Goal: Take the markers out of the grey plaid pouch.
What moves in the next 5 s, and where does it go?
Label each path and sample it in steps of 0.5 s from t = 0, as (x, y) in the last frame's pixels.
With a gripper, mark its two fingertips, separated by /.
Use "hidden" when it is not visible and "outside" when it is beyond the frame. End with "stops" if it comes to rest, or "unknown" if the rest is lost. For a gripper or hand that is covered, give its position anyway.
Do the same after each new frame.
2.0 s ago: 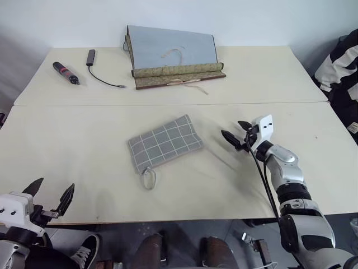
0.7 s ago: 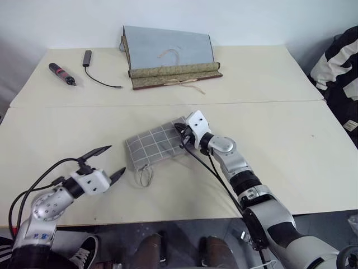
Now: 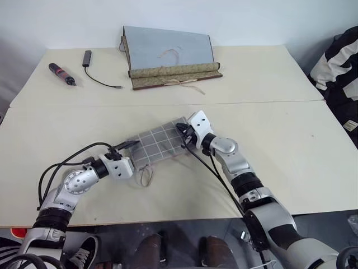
grey plaid pouch: (163, 143) (161, 140) (169, 134) (177, 132) (176, 133) (169, 135) (169, 136) (169, 136) (171, 137) (174, 138) (178, 139)
left gripper: (140, 141)/(138, 160) (142, 144)/(140, 149) (150, 140)/(148, 144) (160, 137)/(158, 142) (159, 139)/(157, 143) (150, 140)/(148, 144) (145, 140)/(144, 144) (140, 141)/(141, 144) (144, 140)/(145, 143) (150, 141)/(152, 144) (153, 142)/(155, 145)
right gripper: (176, 125)/(178, 123) (175, 128)/(181, 122) (179, 183)/(183, 166) (153, 170)/(163, 157) (161, 163)/(163, 161) (187, 152)/(189, 150) (189, 138)/(191, 136) (192, 124)/(193, 122) (184, 132)/(185, 129) (181, 141)/(181, 139) (173, 143)/(174, 141)

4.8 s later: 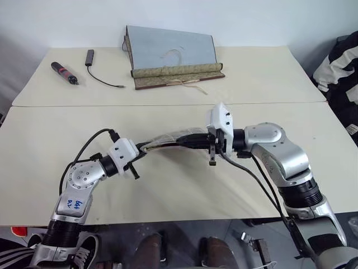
grey plaid pouch: (176, 138) (180, 140) (185, 140) (194, 140) (200, 143) (198, 148) (197, 153) (197, 155) (199, 153) (197, 152) (195, 150)
red and black marker: hidden hidden hidden hidden hidden hidden hidden hidden (205, 155) (204, 154) (201, 143)
left gripper: (153, 142)/(154, 145) (154, 142)/(156, 146) (157, 144)/(159, 148) (165, 148)/(168, 153) (175, 152)/(179, 157) (177, 158)/(180, 162) (179, 164)/(182, 167) (181, 164)/(183, 167) (180, 161)/(183, 164) (179, 159)/(182, 162) (178, 158)/(180, 160)
right gripper: (176, 142)/(177, 140) (169, 145)/(170, 142) (168, 145)/(169, 143) (178, 145)/(179, 141) (186, 148)/(188, 141) (187, 152)/(187, 142) (188, 156)/(187, 143) (189, 160)/(187, 149) (189, 161)/(187, 152) (190, 159)/(189, 154) (192, 145)/(190, 139)

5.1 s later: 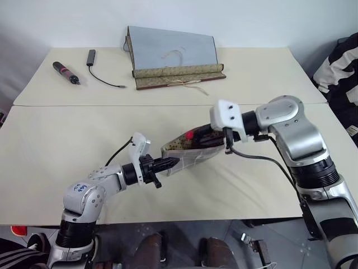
grey plaid pouch: (194, 149) (186, 139) (186, 139) (187, 140) (188, 140) (188, 142) (187, 145) (184, 148) (182, 151) (181, 150) (183, 146)
red and black marker: (200, 140) (237, 82) (250, 126) (255, 144) (255, 142) (255, 142) (255, 142) (253, 141) (249, 139) stops
left gripper: (177, 157)/(180, 160) (164, 150)/(167, 152) (165, 150)/(168, 153) (167, 152)/(170, 154) (169, 152)/(172, 155) (171, 153)/(173, 155) (171, 156)/(174, 158) (169, 159)/(172, 161) (168, 162)/(171, 164) (166, 161)/(169, 164) (168, 157)/(171, 159)
right gripper: (192, 142)/(190, 135) (228, 83)/(230, 73) (237, 127)/(240, 116) (230, 144)/(234, 130) (205, 140)/(210, 126) (188, 136)/(188, 125) (180, 152)/(179, 141) (175, 157)/(174, 145) (172, 162)/(171, 150) (174, 159)/(174, 150) (185, 149)/(185, 144)

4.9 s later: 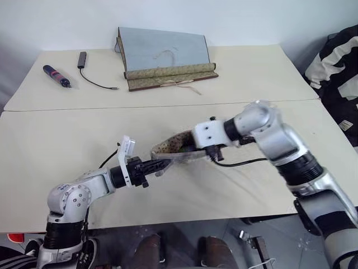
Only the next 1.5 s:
grey plaid pouch: (185, 147) (179, 140) (161, 130) (142, 120)
green highlighter: (189, 151) (189, 134) (203, 145) (217, 155)
left gripper: (169, 159)/(172, 161) (164, 149)/(167, 151) (142, 139)/(148, 147) (121, 129)/(130, 142)
right gripper: (185, 151)/(185, 147) (183, 139)/(185, 131) (197, 149)/(200, 136) (211, 159)/(215, 142)

